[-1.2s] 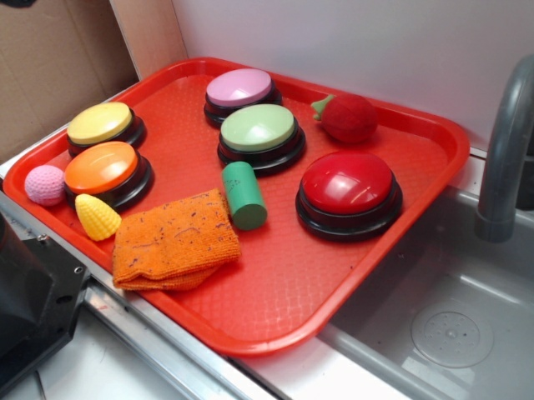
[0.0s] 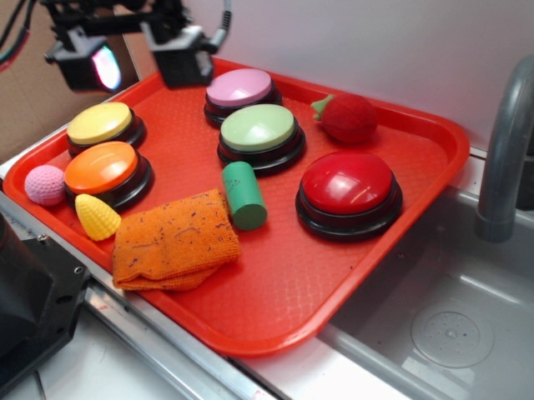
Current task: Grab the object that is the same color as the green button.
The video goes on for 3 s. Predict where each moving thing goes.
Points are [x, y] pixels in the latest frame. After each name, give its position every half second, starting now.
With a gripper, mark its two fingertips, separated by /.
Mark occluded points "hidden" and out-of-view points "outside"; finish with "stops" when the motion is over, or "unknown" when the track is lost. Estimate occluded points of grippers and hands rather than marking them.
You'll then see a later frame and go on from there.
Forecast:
green cylinder: [244, 196] [244, 196] [244, 196] [244, 196] [242, 197] [221, 170] [162, 99]
robot's right gripper: [120, 98]/[193, 90] [177, 152]/[248, 131] [206, 184]/[273, 162] [217, 209]/[282, 188] [226, 210]/[275, 195] [220, 191]/[269, 186] [164, 100]/[208, 105]

